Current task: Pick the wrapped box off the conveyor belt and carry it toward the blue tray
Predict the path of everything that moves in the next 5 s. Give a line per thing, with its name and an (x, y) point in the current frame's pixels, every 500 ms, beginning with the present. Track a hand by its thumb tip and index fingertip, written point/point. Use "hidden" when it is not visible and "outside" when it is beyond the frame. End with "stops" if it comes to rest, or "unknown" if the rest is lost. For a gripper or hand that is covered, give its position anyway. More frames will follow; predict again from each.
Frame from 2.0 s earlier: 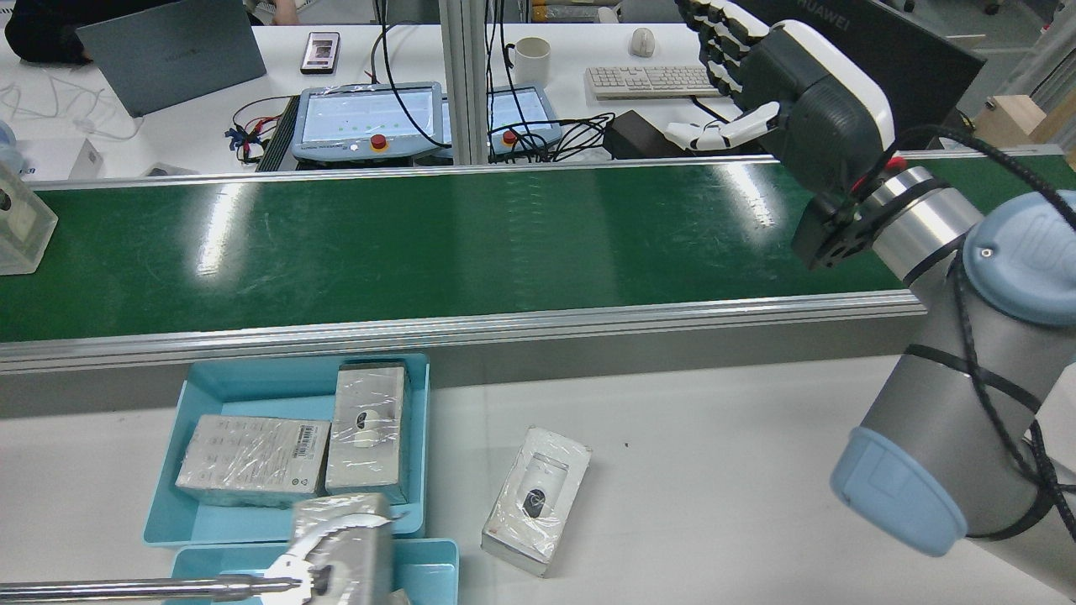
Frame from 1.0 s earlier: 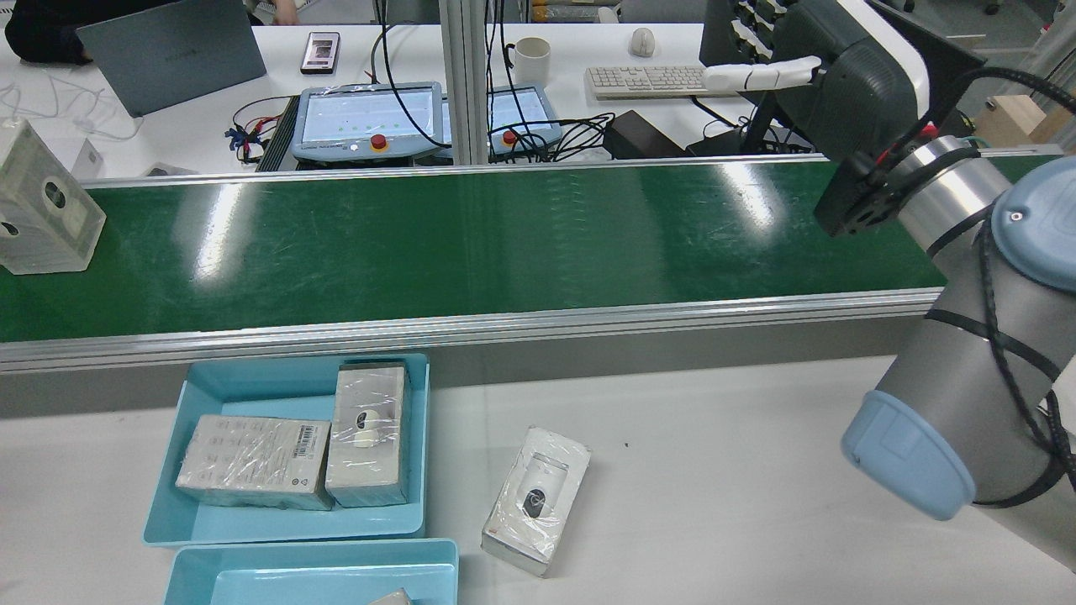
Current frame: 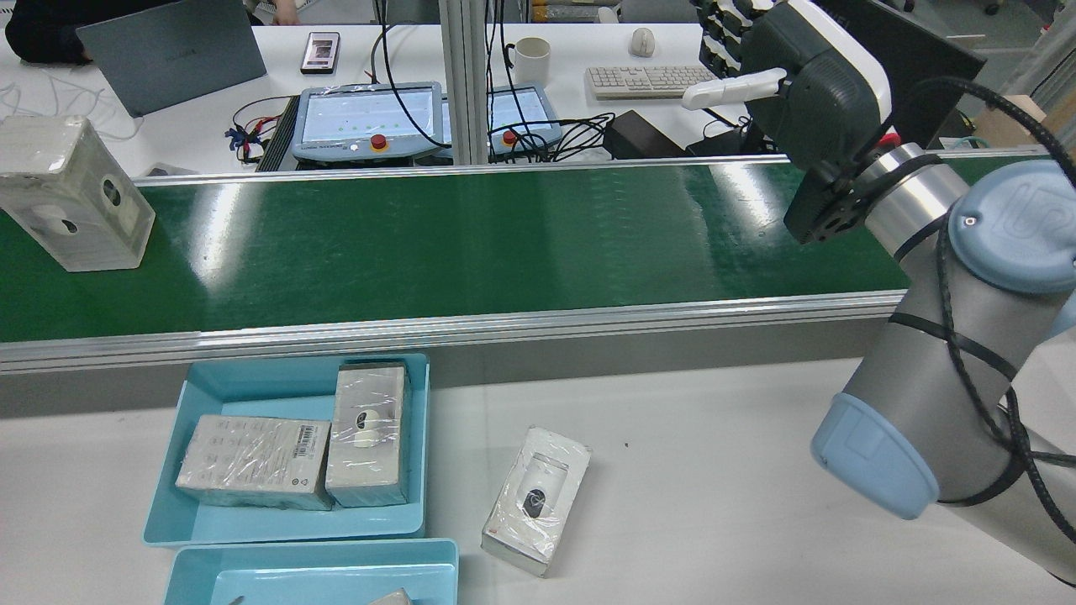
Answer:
large wrapped white box: (71, 192) (99, 192) (122, 191) (150, 190) (174, 188) (209, 187) (231, 185) (263, 185) (291, 184) (312, 183) (346, 181)
wrapped white box with barcode: (254, 460) (254, 460) (254, 460) (254, 460) (254, 460) (256, 438) (84, 439) hidden hidden hidden hidden
wrapped white box: (388, 602) (292, 597) (252, 595) hidden hidden hidden hidden hidden hidden hidden hidden
black and white robot hand: (684, 97)/(686, 0) (658, 122)/(663, 25) (646, 137)/(652, 42) (646, 146)/(651, 57) (652, 149)/(656, 67) (652, 152)/(656, 73) (652, 154)/(656, 74) (648, 157)/(653, 74) (645, 166)/(651, 74) stops

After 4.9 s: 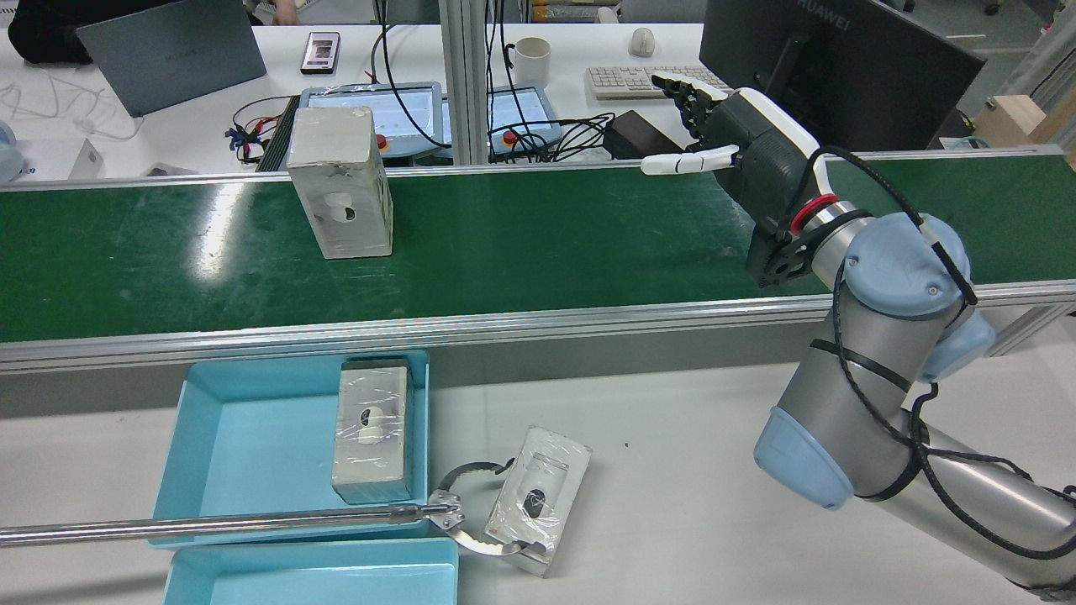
large wrapped white box: (341, 181) (358, 181) (381, 180) (406, 179) (428, 178) (466, 177) (494, 176) (519, 176) (547, 175) (570, 174) (595, 173)
black and white robot hand: (641, 165)/(651, 76) (641, 166)/(651, 77) (644, 171)/(656, 87) (645, 172)/(657, 90) (645, 173)/(657, 93) (642, 175)/(652, 97) (640, 176)/(649, 99) (638, 176)/(647, 101) (636, 177)/(645, 104) (632, 179)/(640, 107) (627, 180)/(635, 110)

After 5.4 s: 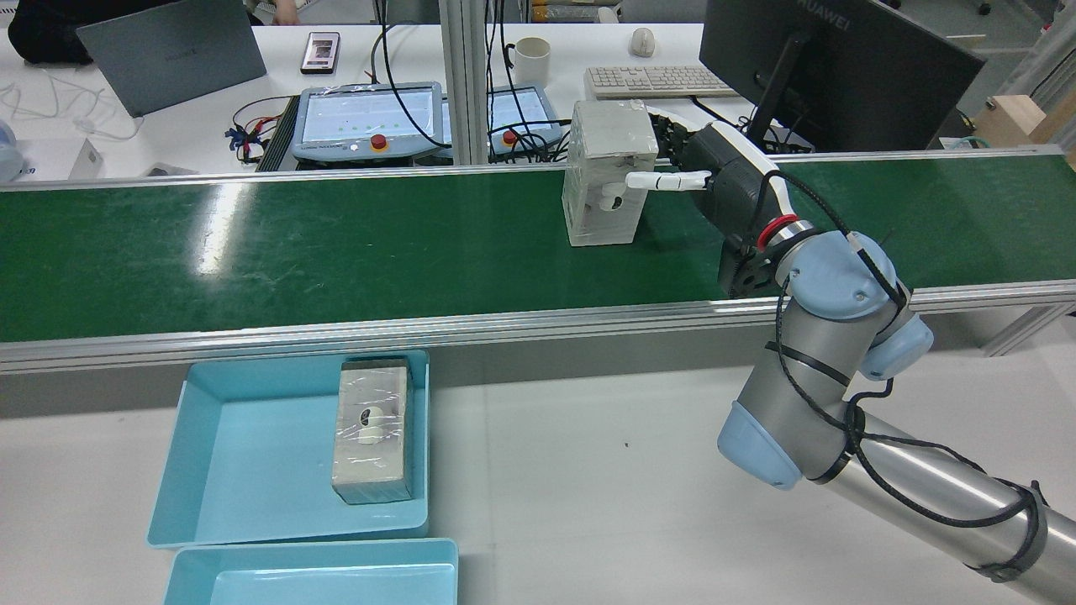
large wrapped white box: (609, 173) (635, 171) (644, 168) (636, 194) (598, 175) (559, 154) (411, 277) (303, 384) (298, 423) (304, 422) (340, 425)
black and white robot hand: (625, 180)/(634, 111) (625, 180)/(634, 111) (622, 177)/(632, 114) (632, 168)/(626, 116) (595, 134)/(590, 85) (557, 99)/(554, 52) (395, 249)/(412, 164) (267, 392)/(301, 271) (241, 469)/(280, 326) (244, 479)/(291, 286) (256, 461)/(283, 247)

